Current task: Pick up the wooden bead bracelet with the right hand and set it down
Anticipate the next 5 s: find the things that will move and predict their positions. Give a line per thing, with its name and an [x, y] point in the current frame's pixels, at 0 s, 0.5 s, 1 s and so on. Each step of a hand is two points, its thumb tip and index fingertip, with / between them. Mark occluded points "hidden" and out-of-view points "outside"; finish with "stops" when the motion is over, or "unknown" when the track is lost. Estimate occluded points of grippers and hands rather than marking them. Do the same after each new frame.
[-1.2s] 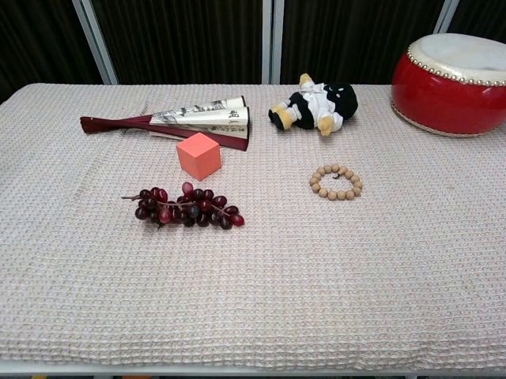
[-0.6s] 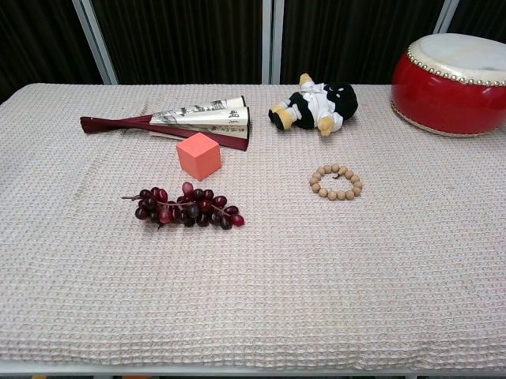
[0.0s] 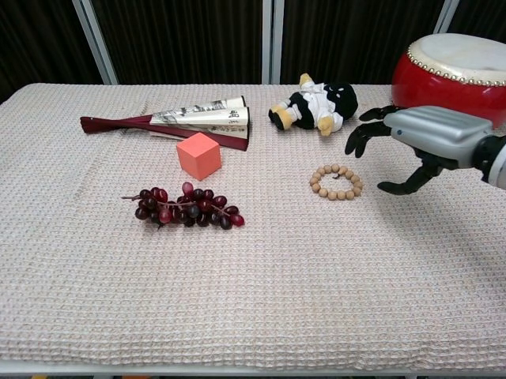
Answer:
wooden bead bracelet: [336, 182] [336, 182] [338, 183] [346, 177] [378, 129] [412, 92] [435, 81] [425, 92] [409, 98] [399, 101] [403, 99]
right robot hand: [378, 186]/[348, 153] [360, 196]/[338, 173] [353, 199]/[341, 186] [355, 180]/[349, 171] [394, 119]/[388, 112] [436, 73]/[418, 61] [464, 51]/[425, 33] [457, 43]/[392, 69] [440, 54]/[376, 76] [423, 78]/[368, 79] [428, 87]/[374, 78]

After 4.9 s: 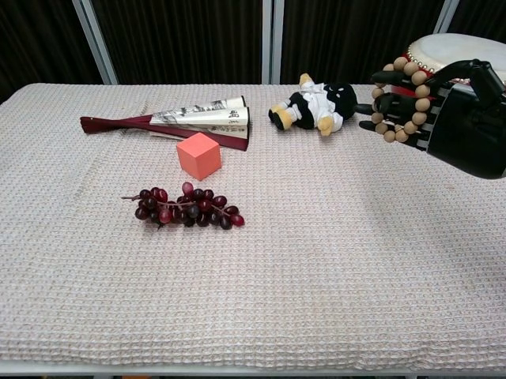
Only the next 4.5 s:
wooden bead bracelet: [401, 99] [408, 99] [407, 99] [421, 100] [426, 96] [424, 97] [426, 94] [425, 104] [408, 148] [385, 209]
right robot hand: [424, 84]/[372, 77] [437, 83]/[379, 78] [439, 54]/[374, 76] [448, 69]/[400, 84] [452, 72]/[415, 82] [451, 80]/[416, 82] [455, 75]/[407, 77] [455, 70]/[410, 88] [421, 118]/[407, 118] [437, 143]/[424, 95]

